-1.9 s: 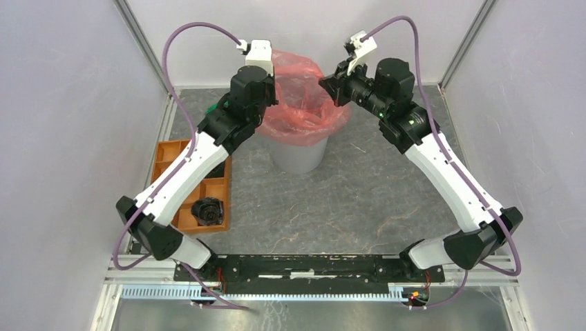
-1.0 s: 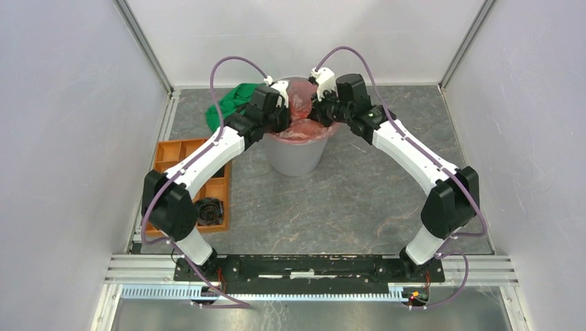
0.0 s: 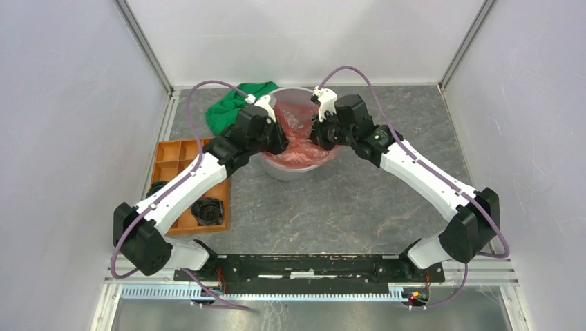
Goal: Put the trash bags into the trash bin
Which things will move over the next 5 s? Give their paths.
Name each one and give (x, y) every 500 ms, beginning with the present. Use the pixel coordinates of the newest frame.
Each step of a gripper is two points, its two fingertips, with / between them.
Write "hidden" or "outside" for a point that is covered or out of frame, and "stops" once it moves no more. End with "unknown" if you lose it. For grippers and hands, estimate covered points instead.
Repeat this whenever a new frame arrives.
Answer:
red translucent trash bag: (299, 136) (281, 132) (309, 137) (318, 145) (315, 136) (312, 131) (310, 132) (308, 134) (306, 133) stops
grey trash bin: (297, 133) (291, 133) (293, 136) (308, 154) stops
robot's left gripper: (292, 144)/(292, 144) (276, 128)/(276, 128) (317, 147)/(317, 147) (330, 156)/(330, 156) (287, 131)/(287, 131) (265, 114)/(265, 114) (258, 123)/(258, 123) (262, 123)/(262, 123) (267, 126)/(267, 126) (270, 140)/(270, 140) (271, 141)/(271, 141)
robot's right gripper: (307, 142)/(307, 142) (280, 146)/(280, 146) (315, 128)/(315, 128) (324, 128)/(324, 128) (332, 109)/(332, 109) (349, 92)/(349, 92) (359, 104)/(378, 96) (320, 131)/(337, 113) (302, 156)/(311, 145) (297, 161)/(308, 148) (326, 126)/(350, 109)

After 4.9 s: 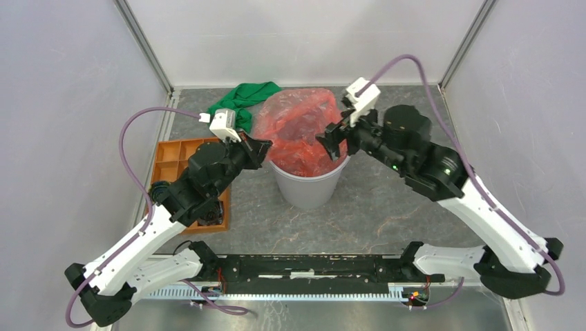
robot's left gripper: (270, 141)/(270, 141) (274, 143)/(274, 143) (286, 154)/(286, 154) (305, 151)/(305, 151) (271, 138)/(272, 138) (251, 157)/(268, 150) (266, 158)/(272, 155) (264, 137)/(264, 137) (269, 163)/(269, 163) stops
robot's right gripper: (317, 133)/(341, 113) (321, 129)/(341, 117) (304, 130)/(305, 129) (318, 145)/(318, 145) (331, 138)/(331, 138) (330, 131)/(330, 131) (329, 131)/(329, 131) (352, 120)/(352, 120) (356, 146)/(370, 137) (346, 160)/(355, 155) (335, 159)/(338, 157)

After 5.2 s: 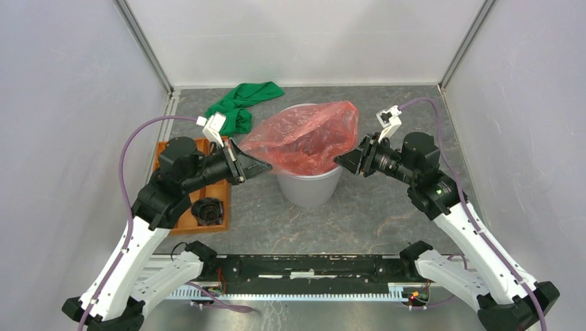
red translucent trash bag: (304, 139) (305, 139) (306, 138) (304, 141) (303, 150) (303, 156) (303, 156) (303, 154) (306, 150) (308, 148) (309, 147)
robot's left gripper: (271, 165)/(271, 165) (271, 165)/(271, 165) (270, 165)/(270, 165) (265, 163)/(265, 163) (261, 177)/(261, 177) (260, 187)/(265, 185) (217, 179)/(239, 177) (272, 121)/(294, 131) (300, 125)/(323, 139) (307, 124)/(323, 133) (298, 100)/(298, 100)
robot's right gripper: (334, 158)/(339, 156) (337, 154)/(345, 152) (343, 151)/(348, 151) (351, 157)/(351, 157) (358, 172)/(358, 172) (357, 175)/(358, 175) (377, 159)/(398, 147) (350, 142)/(372, 124) (354, 123)/(356, 122) (346, 124)/(346, 124) (351, 120)/(351, 120)

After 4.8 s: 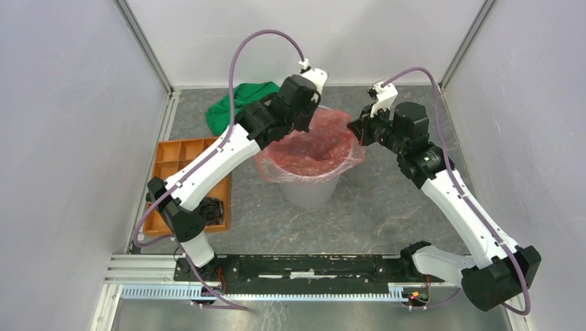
robot's left gripper: (304, 115)/(304, 115) (291, 98)/(311, 105) (267, 123)/(291, 143) (278, 128)/(291, 151) (277, 125)/(281, 131) (280, 115)/(280, 115) (261, 97)/(261, 97) (246, 95)/(273, 103) (239, 114)/(264, 121) (243, 120)/(247, 120) (256, 112)/(256, 112)
robot's right gripper: (349, 123)/(349, 123) (353, 122)/(353, 122) (357, 122)/(357, 122) (355, 124)/(355, 124) (355, 123)/(355, 123) (359, 121)/(359, 121) (364, 116)/(364, 116) (349, 116)/(366, 107) (337, 117)/(358, 103) (337, 107)/(341, 104) (341, 104)/(341, 104)

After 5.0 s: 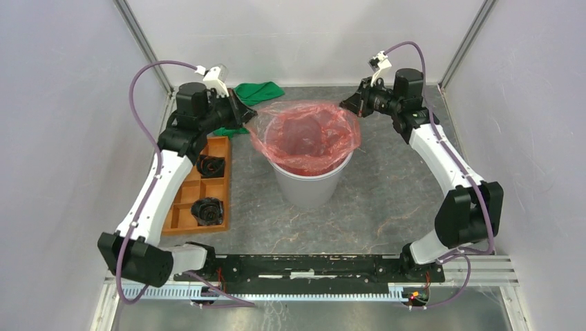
red translucent trash bag: (305, 136) (307, 140) (309, 140) (309, 140) (307, 140) (307, 140) (308, 141) (307, 146) stops
robot's left gripper: (255, 112)/(255, 112) (255, 132)/(255, 132) (260, 155)/(261, 154) (252, 163)/(258, 161) (242, 153)/(253, 142) (246, 150)/(255, 140) (256, 147)/(256, 147) (259, 168)/(259, 168) stops
robot's right gripper: (341, 103)/(341, 103) (344, 113)/(344, 113) (354, 120)/(358, 119) (363, 124)/(383, 120) (333, 145)/(351, 138) (342, 150)/(350, 147) (346, 160)/(346, 160) (348, 178)/(348, 178) (361, 174)/(373, 170) (380, 131)/(402, 131) (354, 142)/(361, 142)

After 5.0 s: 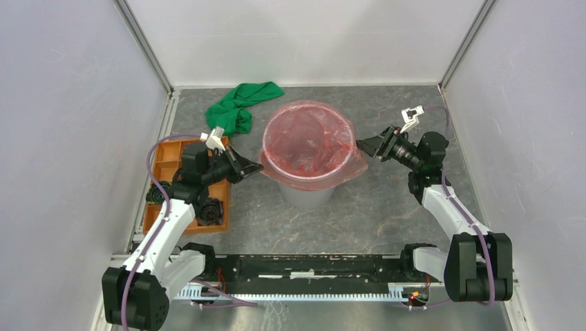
red translucent trash bag: (310, 146) (306, 151) (306, 151) (306, 151) (301, 153) (297, 154) (298, 153) (296, 151) stops
grey trash bin: (309, 155) (304, 156) (304, 156) (304, 156) (300, 156) (296, 155) (296, 155) (295, 153) stops
robot's left gripper: (262, 166)/(262, 166) (263, 174)/(263, 174) (261, 173)/(261, 173) (257, 173)/(257, 173) (259, 171)/(259, 171) (261, 179)/(261, 179) (238, 175)/(248, 169) (246, 170)/(256, 161) (256, 181)/(264, 172) (244, 187)/(257, 177) (223, 135)/(238, 128)
robot's right gripper: (354, 142)/(360, 142) (343, 151)/(346, 150) (346, 162)/(349, 162) (373, 147)/(389, 147) (341, 156)/(353, 151) (332, 170)/(343, 167) (364, 149)/(385, 146) (334, 156)/(350, 149) (326, 169)/(339, 165) (345, 169)/(366, 165) (355, 139)/(380, 132)

